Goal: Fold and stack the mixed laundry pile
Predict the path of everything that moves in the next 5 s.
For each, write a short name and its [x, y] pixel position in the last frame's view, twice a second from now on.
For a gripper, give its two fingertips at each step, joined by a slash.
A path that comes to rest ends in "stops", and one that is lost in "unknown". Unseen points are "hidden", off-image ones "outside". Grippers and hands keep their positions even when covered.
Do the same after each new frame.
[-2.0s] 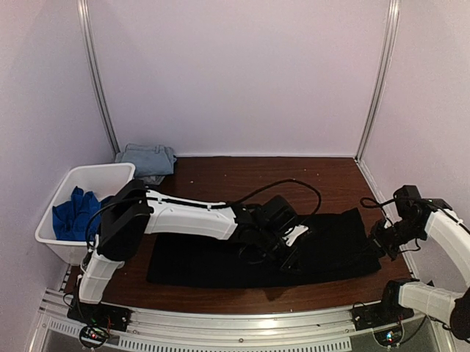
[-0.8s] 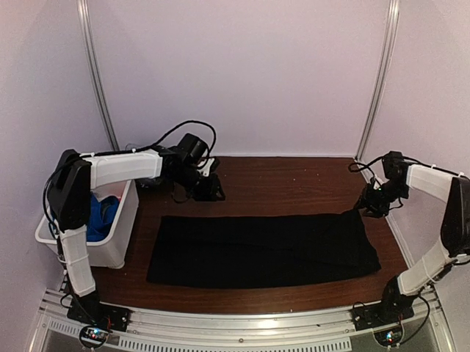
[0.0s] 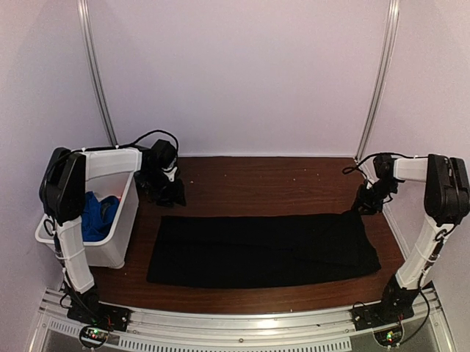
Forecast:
black shirt with blue starburst: [263, 249] [263, 249] [263, 249] [264, 249] [265, 244] [265, 242] [264, 241] [256, 240] [246, 239] stops
left gripper: [171, 206]/[185, 205] [165, 212]/[179, 211] [163, 216]/[174, 215] [164, 216]/[169, 215] [164, 213]/[168, 213] [162, 206]/[172, 205] [192, 207]/[199, 206] [193, 234]/[198, 232] [182, 264]/[188, 260] [198, 234]/[211, 226] [201, 250]/[215, 244]
right gripper: [352, 209]/[362, 214] [356, 210]/[362, 214] [359, 210]/[362, 213] [360, 210]/[363, 212] [360, 205]/[363, 207] [358, 192]/[365, 197] [341, 201]/[349, 207] [312, 190]/[319, 194] [284, 169]/[289, 173] [304, 156]/[312, 160] [309, 193]/[316, 197]

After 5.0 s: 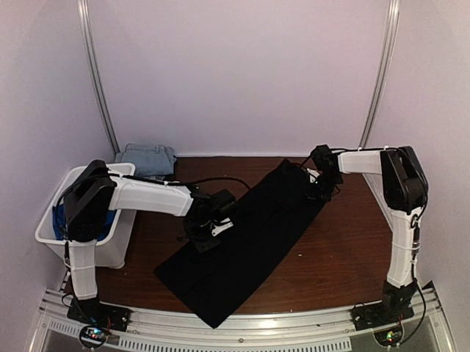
black shirt with blue starburst: [246, 239] [256, 253] [251, 254] [251, 254] [250, 253] [241, 235] stops
left gripper: [201, 252]/[215, 246] [222, 289]/[237, 284] [213, 259]/[222, 252] [214, 210]/[223, 208] [215, 205]/[220, 205] [207, 192]/[211, 190] [188, 178]/[194, 172] [171, 172]/[178, 162] [177, 261]/[185, 256] [182, 302]/[191, 296] [190, 306]/[196, 301]
right gripper: [309, 196]/[316, 199] [283, 183]/[287, 186] [273, 175]/[277, 178] [272, 186]/[277, 190] [275, 198]/[278, 201] [270, 185]/[274, 188] [294, 160]/[301, 167] [315, 145]/[326, 156] [301, 248]/[311, 254] [287, 292]/[292, 300] [281, 299]/[283, 306]

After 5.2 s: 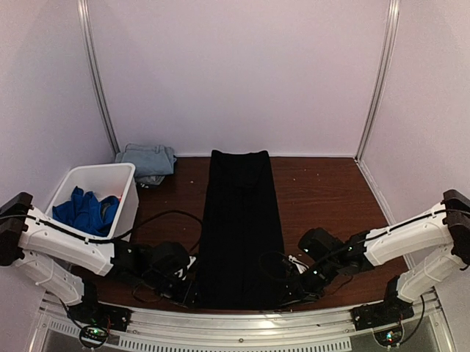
black shirt with blue starburst: [241, 235] [241, 231] [241, 228] [241, 218] [241, 208] [242, 198] stops
left gripper: [193, 305]/[198, 301] [200, 295]/[204, 291] [206, 284]/[210, 281] [207, 254]/[210, 251] [207, 224]/[210, 222] [207, 193]/[210, 192] [206, 189]/[210, 187] [207, 199]/[211, 197] [210, 221]/[214, 218] [210, 238]/[215, 234] [197, 230]/[204, 223]
right gripper: [280, 301]/[281, 306] [277, 286]/[279, 291] [275, 272]/[277, 275] [275, 244]/[277, 248] [275, 217]/[277, 220] [275, 190]/[278, 192] [274, 185]/[277, 190] [271, 194]/[275, 200] [267, 212]/[271, 218] [266, 226]/[271, 232] [282, 213]/[289, 218]

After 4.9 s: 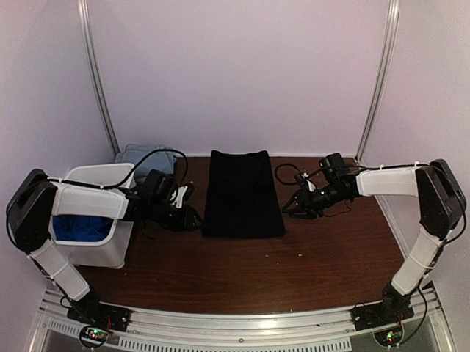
black shirt with blue starburst: [242, 197] [242, 197] [242, 197] [246, 221] [246, 227] [246, 218] [247, 217] [248, 215] [250, 212] [253, 232] [257, 241]
left gripper: [197, 229]/[203, 222] [201, 237]/[205, 232] [202, 236]/[204, 234] [199, 256]/[202, 254] [199, 236]/[202, 233] [203, 201]/[205, 199] [204, 200]/[207, 198] [206, 199]/[208, 197] [209, 206]/[211, 203] [209, 227]/[211, 224] [211, 221]/[213, 219]
right gripper: [282, 210]/[289, 216] [281, 227]/[284, 233] [283, 232]/[286, 234] [295, 247]/[297, 250] [292, 228]/[294, 231] [284, 201]/[287, 203] [285, 199]/[287, 201] [285, 197]/[288, 199] [283, 203]/[285, 206] [288, 222]/[290, 225] [301, 221]/[303, 223]

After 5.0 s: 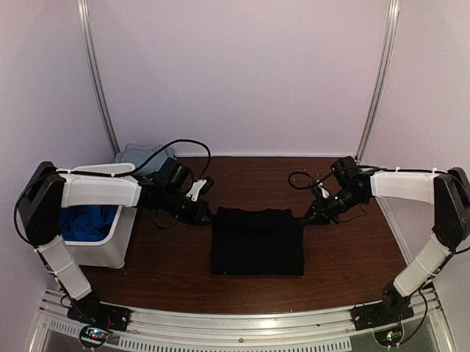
black shirt with blue starburst: [258, 242] [257, 240] [257, 239] [257, 239] [255, 268] [254, 280] stops
left gripper: [211, 221]/[213, 219] [213, 214]/[216, 209] [220, 225]/[226, 219] [230, 251]/[241, 248] [216, 276]/[230, 273] [225, 275]/[241, 274] [232, 268]/[249, 267] [234, 264]/[251, 263] [235, 261]/[251, 261] stops
right gripper: [302, 221]/[304, 223] [298, 206]/[310, 213] [285, 202]/[297, 210] [263, 207]/[269, 213] [262, 222]/[269, 225] [261, 234]/[268, 237] [262, 236]/[269, 239] [263, 236]/[269, 239] [270, 240]/[277, 244] [274, 247]/[281, 250] [277, 246]/[282, 249]

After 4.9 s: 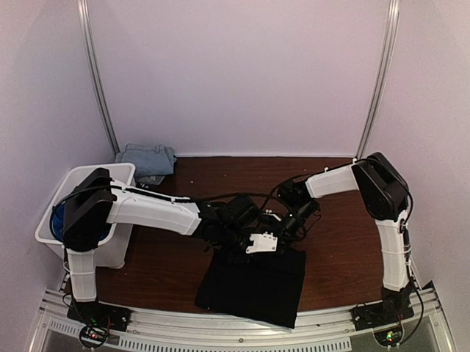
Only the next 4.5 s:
black shirt with blue starburst: [254, 280] [256, 276] [257, 271] [257, 273] [257, 273] [257, 273] [257, 273] [258, 271] [262, 267] [261, 254]
left gripper: [236, 263]/[250, 263] [244, 251]/[255, 249] [244, 241]/[256, 239] [243, 238]/[260, 235] [226, 235]/[238, 232] [211, 234]/[218, 230] [217, 239]/[221, 235] [218, 234]/[221, 232] [221, 227]/[224, 224] [220, 221]/[222, 219]
right gripper: [275, 248]/[281, 251] [281, 239]/[286, 242] [281, 234]/[285, 237] [271, 224]/[280, 228] [282, 232]/[295, 237] [292, 241]/[307, 246] [292, 243]/[304, 247] [299, 238]/[303, 241] [311, 242]/[314, 244] [303, 229]/[306, 231]

